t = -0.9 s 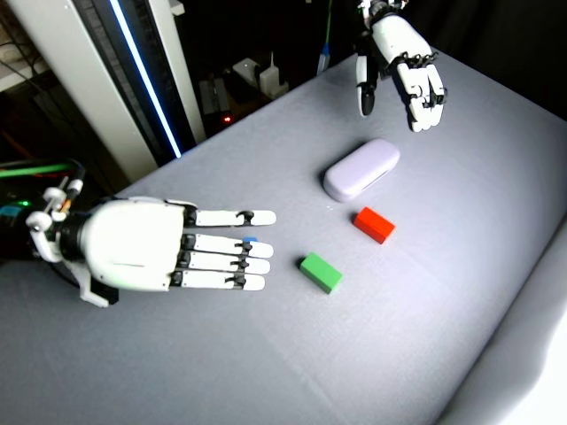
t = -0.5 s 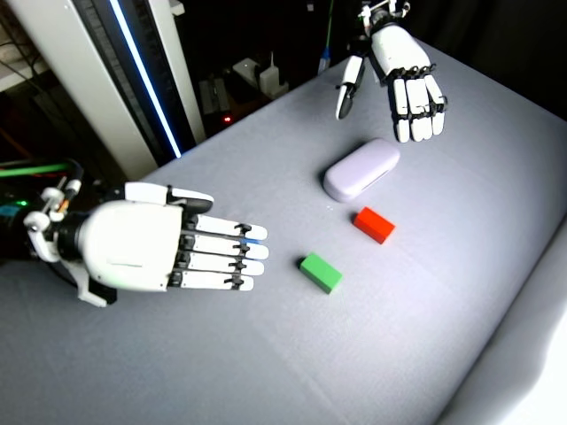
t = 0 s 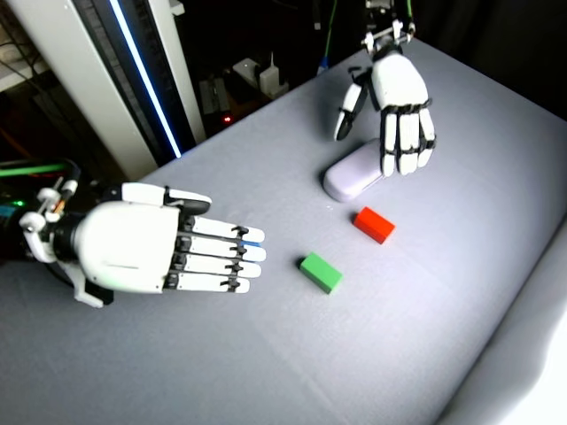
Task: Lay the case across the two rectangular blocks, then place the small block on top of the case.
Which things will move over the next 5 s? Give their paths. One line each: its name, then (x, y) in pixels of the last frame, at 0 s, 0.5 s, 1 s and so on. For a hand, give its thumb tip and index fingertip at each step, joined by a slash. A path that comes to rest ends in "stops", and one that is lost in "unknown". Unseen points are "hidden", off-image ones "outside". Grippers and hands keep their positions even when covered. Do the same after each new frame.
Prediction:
lavender glasses case: (361, 169) (361, 169) (359, 165) (364, 160) (357, 209) (352, 234) (350, 240) (353, 245) stops
left robot hand: (210, 203)/(263, 236) (209, 204)/(262, 237) (209, 205)/(261, 237) (208, 205)/(261, 238) (208, 205)/(261, 239) (208, 207)/(262, 241) (208, 207)/(262, 238) (208, 208)/(261, 240) (209, 214)/(264, 240) (212, 223)/(271, 238) (216, 233)/(277, 237)
right robot hand: (337, 139)/(387, 175) (343, 153)/(387, 190) (349, 153)/(384, 182) (358, 144)/(398, 178) (349, 189)/(391, 233) (341, 215)/(383, 257) (338, 221)/(381, 265) (338, 215)/(388, 263) (340, 190)/(397, 233) (343, 149)/(407, 174) (346, 111)/(416, 120)

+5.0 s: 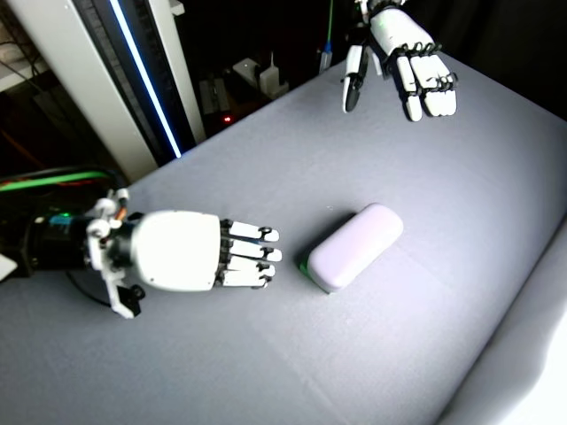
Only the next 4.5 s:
left robot hand: (215, 232)/(277, 236) (226, 243)/(272, 249) (233, 246)/(268, 251) (237, 245)/(267, 249) (240, 243)/(265, 246) (255, 234)/(280, 237) (300, 224)/(330, 225) (337, 236)/(364, 239) (338, 245)/(365, 248) (339, 245)/(366, 247)
right robot hand: (346, 112)/(415, 120) (347, 111)/(417, 116) (346, 112)/(415, 120) (345, 112)/(412, 121) (343, 114)/(410, 124) (343, 115)/(408, 126) (341, 116)/(405, 127) (339, 118)/(400, 132) (338, 120)/(397, 135) (337, 120)/(396, 135)

